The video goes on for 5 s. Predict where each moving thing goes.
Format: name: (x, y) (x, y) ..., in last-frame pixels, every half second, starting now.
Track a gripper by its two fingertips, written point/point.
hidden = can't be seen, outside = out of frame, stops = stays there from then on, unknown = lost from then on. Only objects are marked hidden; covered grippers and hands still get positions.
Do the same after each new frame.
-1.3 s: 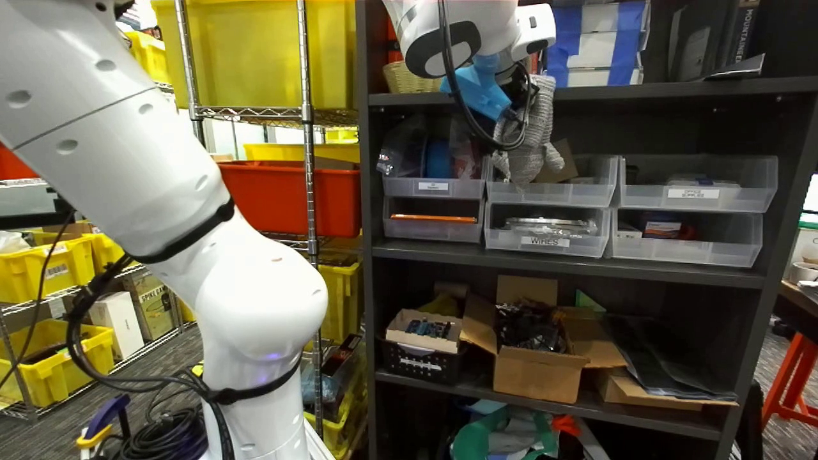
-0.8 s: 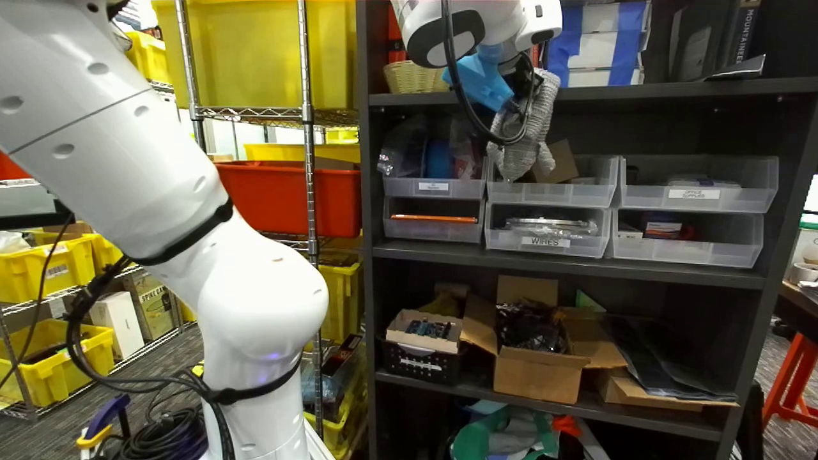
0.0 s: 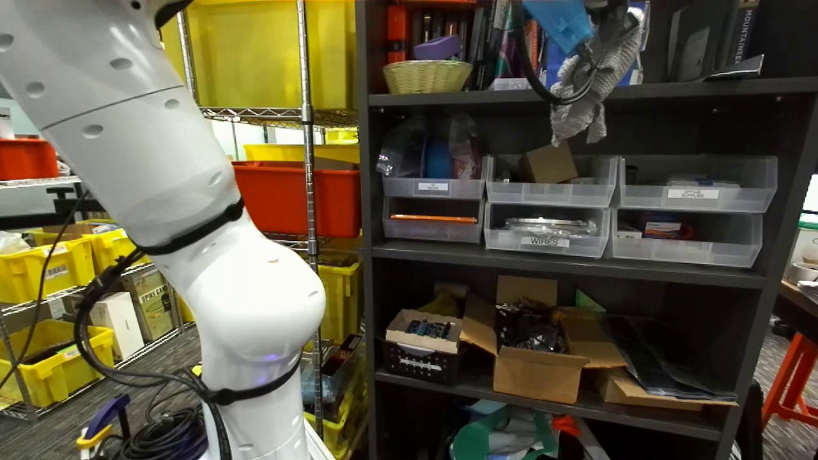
gray knitted plush toy: (593, 79) (635, 77) (678, 76) (712, 77) (712, 90) (699, 95) (685, 99) (663, 101) (641, 102) (619, 104) (601, 112)
gripper: (607, 37)/(603, 33) (686, 8)/(683, 3) (740, 3)/outside (731, 35)/(729, 31) (715, 54)/(713, 50) (695, 66)/(692, 63) (659, 74)/(656, 71) (631, 76)/(627, 73) (607, 78)/(603, 75) (588, 80)/(584, 78) (575, 88)/(571, 86)

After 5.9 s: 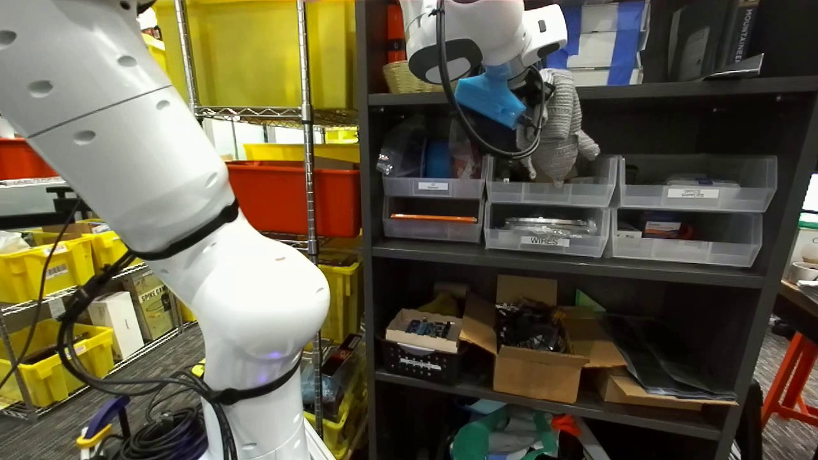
gray knitted plush toy: (552, 128) (575, 116) (599, 105) (622, 95) (644, 88) (658, 93) (658, 102) (645, 104) (625, 106) (604, 119) (574, 136)
gripper: (533, 104)/(529, 103) (516, 113)/(512, 111) (555, 90)/(552, 87) (639, 48)/(636, 43) (665, 38)/(663, 33) (672, 54)/(669, 50) (661, 67)/(658, 63) (630, 73)/(627, 70) (606, 77)/(603, 74) (590, 90)/(586, 88) (563, 107)/(560, 104)

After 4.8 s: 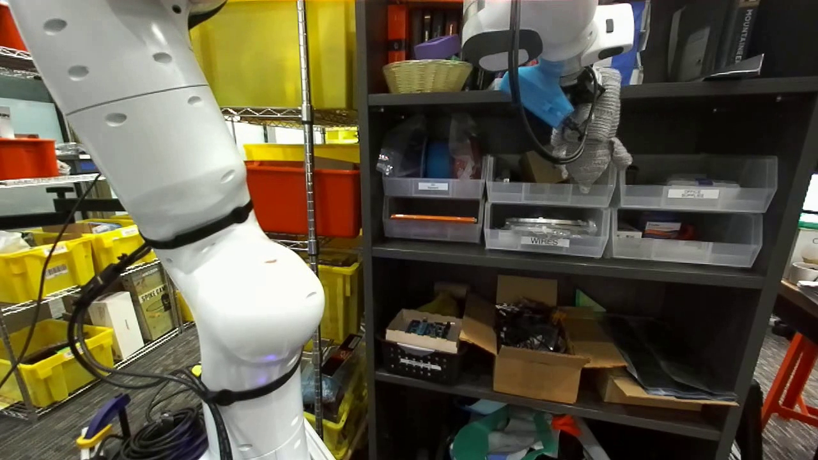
gray knitted plush toy: (589, 132) (551, 144) (527, 147) (536, 130) (573, 105) (612, 80) (652, 73) (668, 90) (664, 104) (654, 111) (619, 120)
gripper: (575, 101)/(571, 99) (544, 115)/(540, 113) (526, 125)/(522, 123) (539, 97)/(535, 95) (570, 54)/(565, 51) (614, 26)/(609, 23) (672, 27)/(668, 24) (675, 54)/(671, 51) (659, 70)/(655, 67) (643, 79)/(639, 77) (606, 91)/(602, 89)

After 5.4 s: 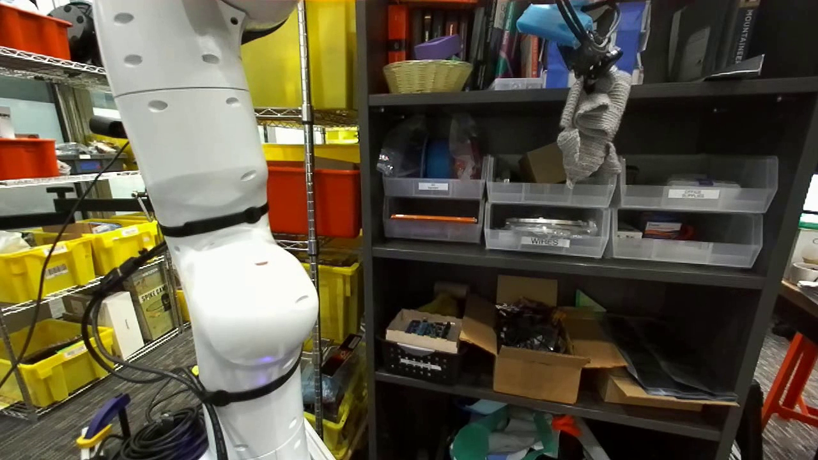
gray knitted plush toy: (592, 128) (570, 132) (548, 138) (537, 140) (558, 119) (573, 100) (553, 112) (540, 124) (523, 131) (507, 137) (490, 141)
gripper: (587, 94)/(584, 92) (568, 103)/(565, 101) (554, 111)/(551, 109) (537, 119)/(533, 118) (556, 101)/(553, 99) (585, 63)/(581, 61) (559, 75)/(555, 73) (536, 93)/(532, 91) (516, 105)/(513, 103) (502, 108)/(498, 107) (483, 112)/(480, 111)

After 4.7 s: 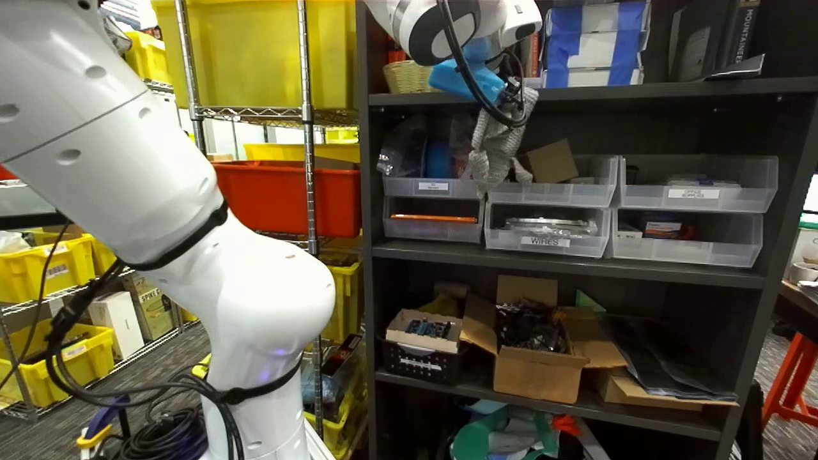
gray knitted plush toy: (501, 139) (484, 142) (477, 139) (511, 107) (542, 99) (581, 106) (618, 99) (654, 84) (693, 73) (696, 82) (694, 95)
gripper: (496, 110)/(492, 109) (477, 114)/(473, 113) (470, 112)/(466, 112) (510, 74)/(505, 73) (545, 55)/(541, 54) (586, 77)/(582, 75) (626, 61)/(622, 58) (675, 44)/(671, 41) (722, 27)/(720, 23) (728, 46)/(726, 42) (702, 63)/(700, 59)

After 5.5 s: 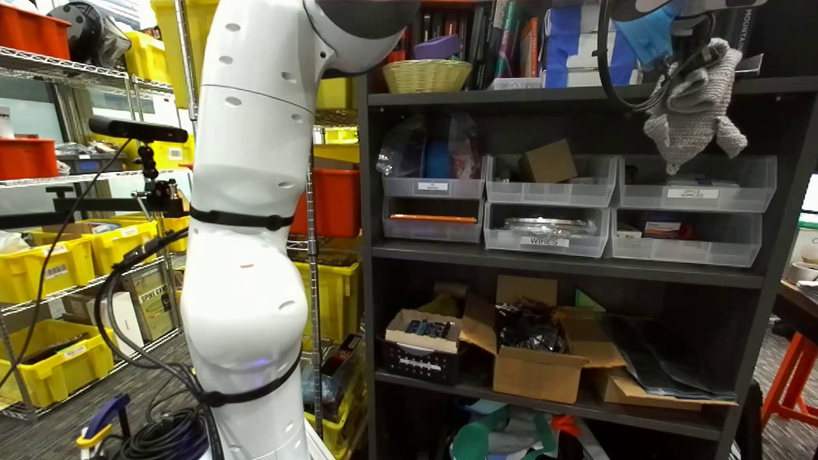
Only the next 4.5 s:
gray knitted plush toy: (693, 106) (640, 126) (600, 134) (568, 135) (554, 126) (546, 114) (538, 102) (562, 55) (580, 34) (594, 31)
gripper: (684, 75)/(682, 71) (648, 93)/(645, 90) (606, 99)/(603, 97) (574, 100)/(571, 97) (546, 104)/(542, 102) (532, 107)/(528, 104) (548, 63)/(544, 61) (571, 6)/(567, 4) outside (602, 1)/outside

